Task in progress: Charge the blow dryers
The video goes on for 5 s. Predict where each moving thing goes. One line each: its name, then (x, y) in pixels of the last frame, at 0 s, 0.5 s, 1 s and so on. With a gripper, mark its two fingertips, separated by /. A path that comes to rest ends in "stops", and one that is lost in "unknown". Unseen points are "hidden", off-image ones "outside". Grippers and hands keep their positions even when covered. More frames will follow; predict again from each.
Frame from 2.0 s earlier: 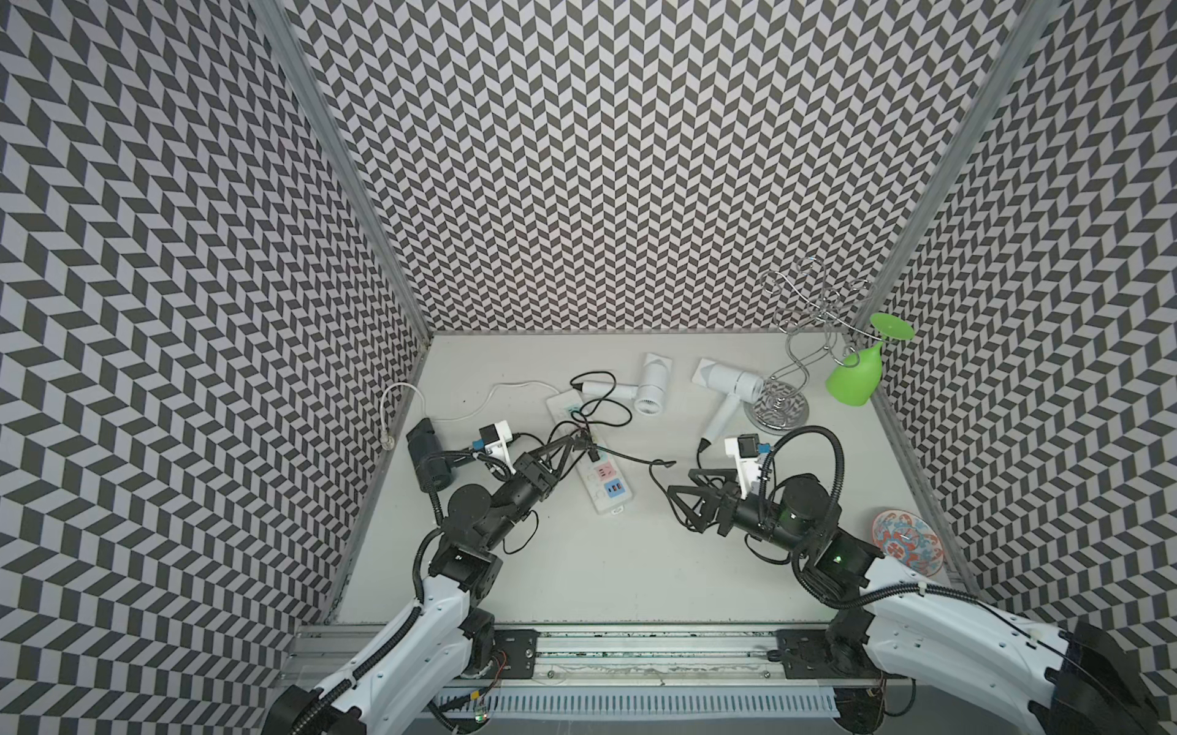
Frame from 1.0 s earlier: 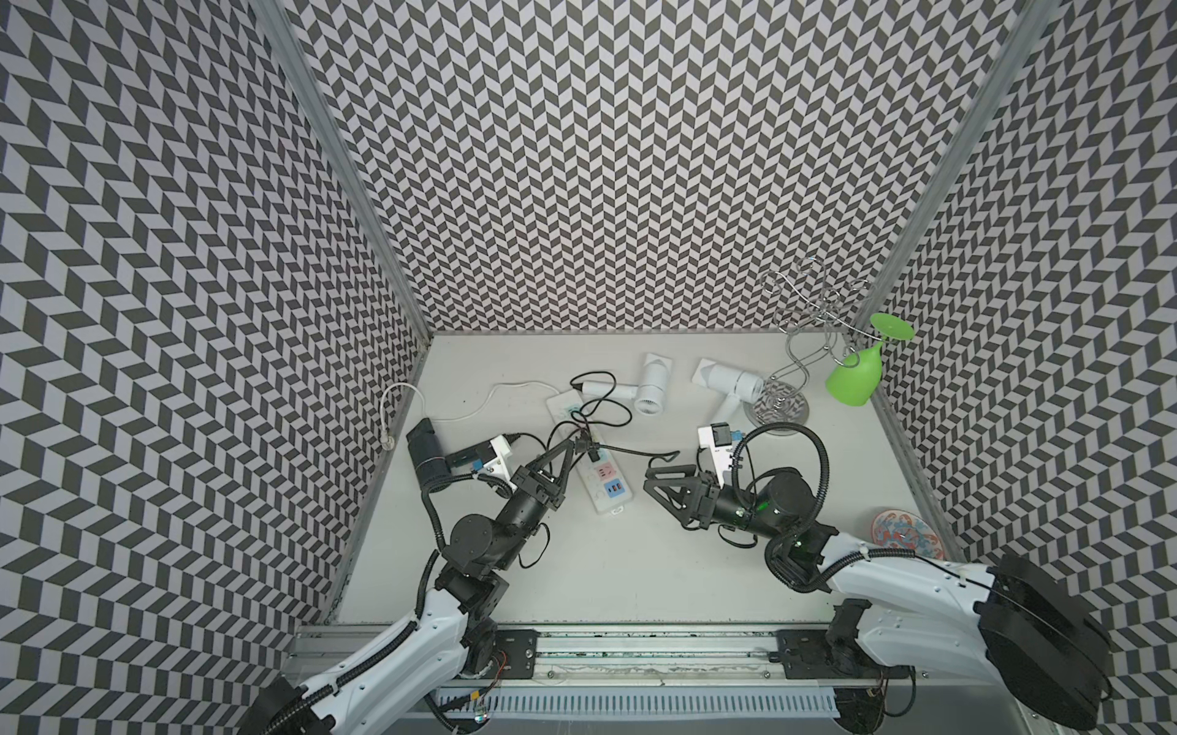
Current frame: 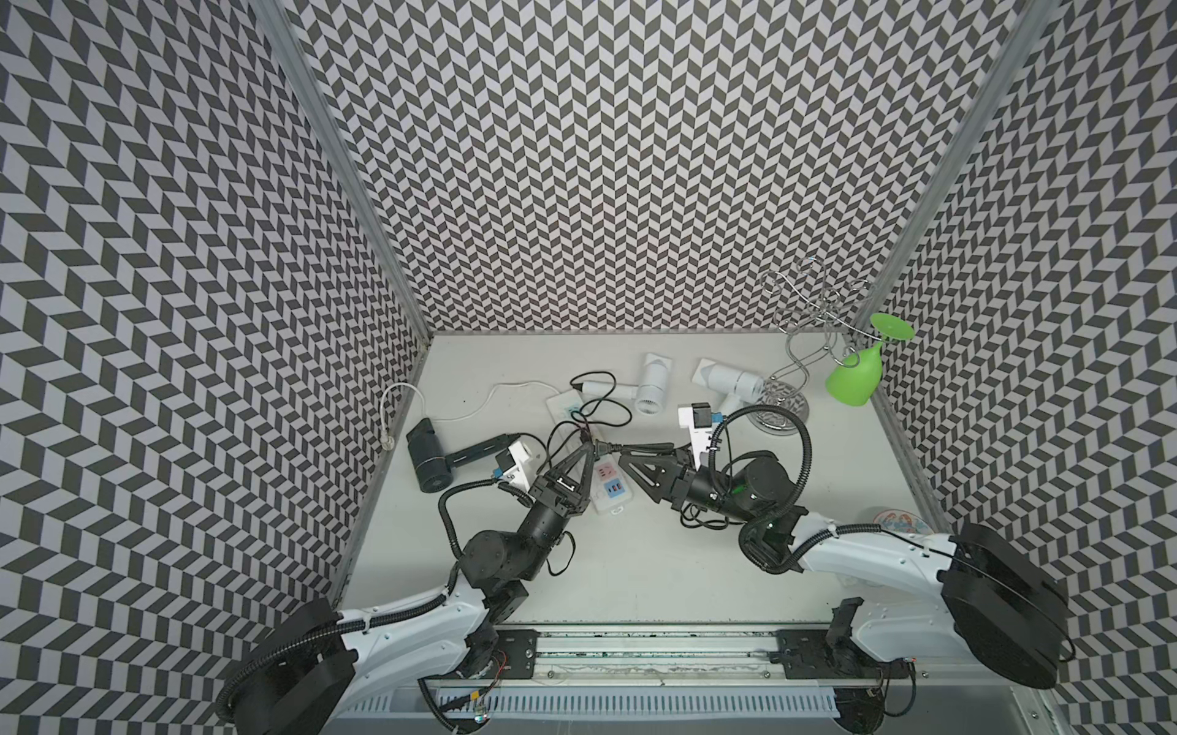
black plug of white blow dryer: (605, 448) (607, 448) (609, 448) (609, 450) (611, 454) (614, 458) (614, 459) (620, 463) (633, 452) (645, 439) (677, 437)
robot's left gripper: (595, 446)/(594, 446) (599, 447)/(599, 446) (601, 448)/(601, 448) (600, 450)/(599, 450) (605, 452)/(605, 452) (607, 458)/(607, 458) (604, 457)/(604, 457) (608, 459)/(608, 459) (602, 463)/(605, 459) (561, 443)/(583, 432) (552, 461)/(581, 451)
robot's right gripper: (620, 461)/(622, 451) (612, 458)/(615, 447) (613, 457)/(617, 445) (611, 461)/(615, 448) (610, 460)/(612, 448) (612, 458)/(614, 446) (618, 474)/(618, 459) (617, 469)/(617, 466) (629, 456)/(630, 452) (641, 443)/(648, 439) (674, 440)/(682, 436)

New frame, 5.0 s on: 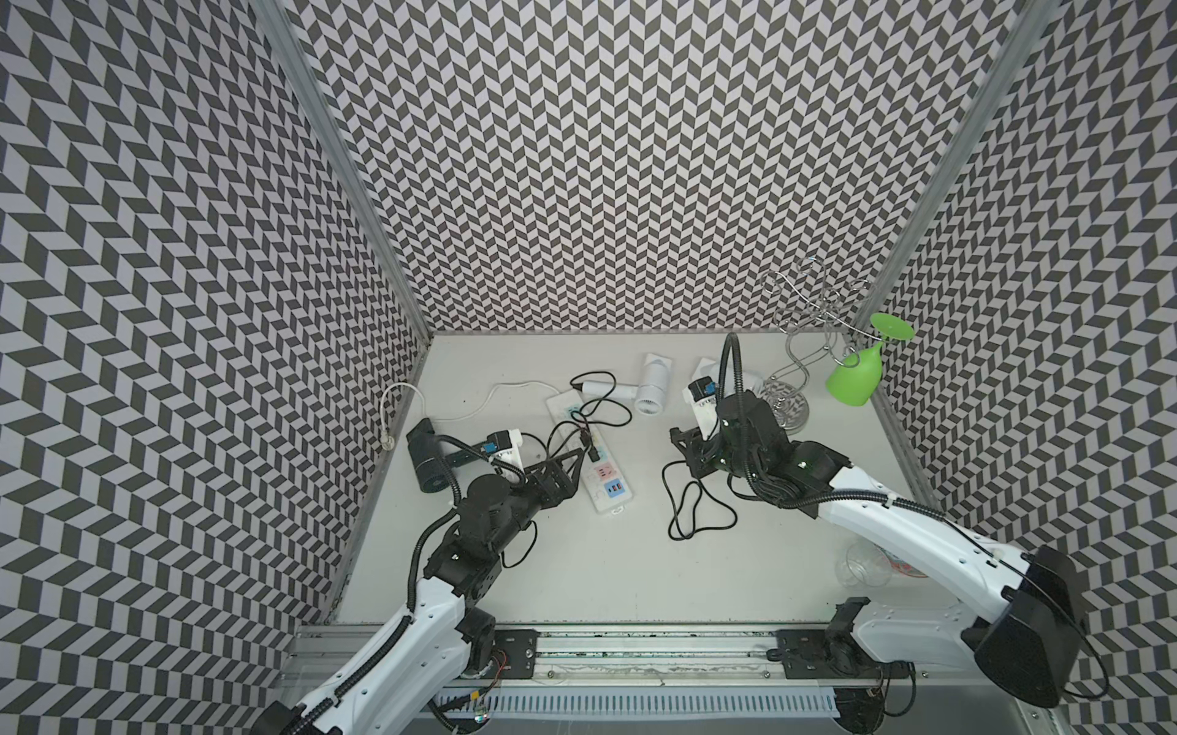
black plug of white blow dryer: (677, 437) (671, 426) (640, 439) (626, 450) (612, 462) (601, 469) stops
robot's left gripper: (552, 461)/(581, 451) (539, 460)/(572, 454) (529, 471)/(560, 458) stops
robot's right gripper: (674, 440)/(682, 436) (667, 424)/(676, 423) (637, 442)/(646, 441) (624, 459)/(632, 457) (601, 475)/(609, 472) stops

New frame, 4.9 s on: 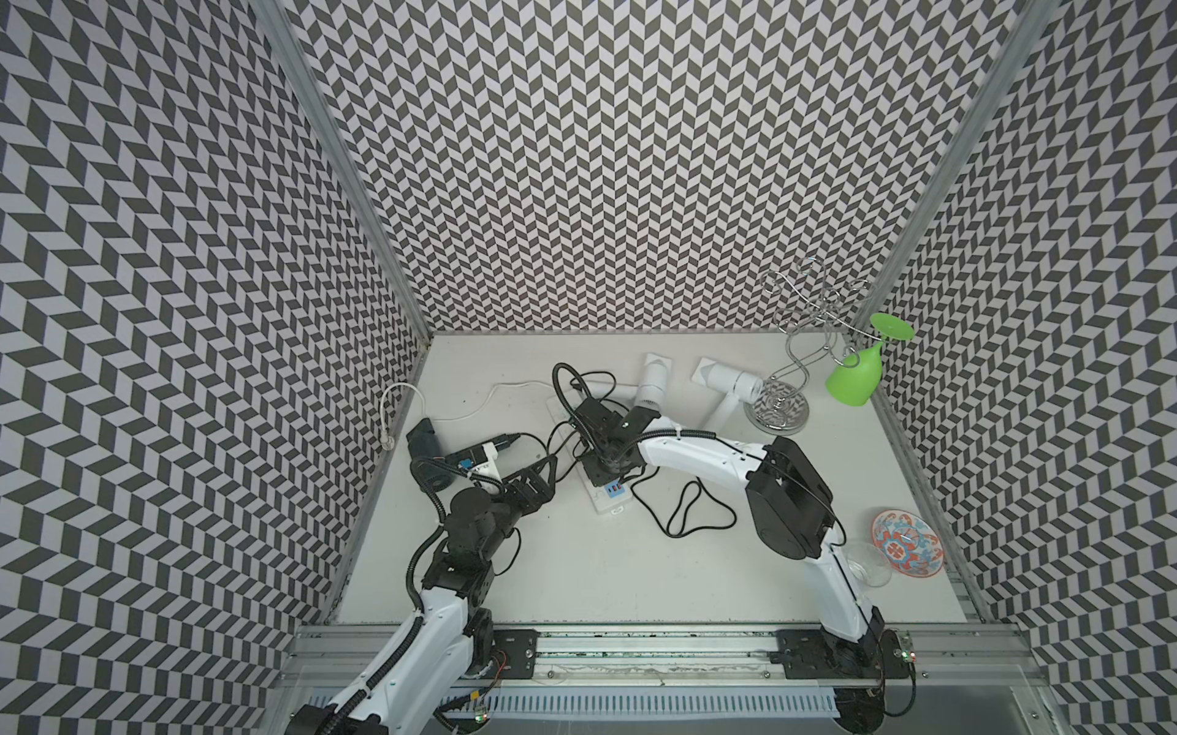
robot's left gripper: (526, 470)/(554, 457) (526, 470)/(554, 457) (526, 471)/(554, 457) (527, 471)/(555, 457) (527, 470)/(555, 458) (519, 459)/(549, 452) (483, 456)/(516, 449) (451, 447)/(497, 431) (436, 468)/(483, 450) (448, 442)/(495, 428) (455, 434)/(502, 424)
robot's right gripper: (600, 472)/(607, 468) (599, 472)/(607, 468) (603, 472)/(617, 464) (593, 482)/(622, 466) (598, 533)/(625, 512) (630, 492)/(657, 452) (698, 434)/(746, 409) (769, 422)/(819, 421) (784, 432)/(832, 440) (785, 426)/(834, 434) (775, 425)/(824, 427)

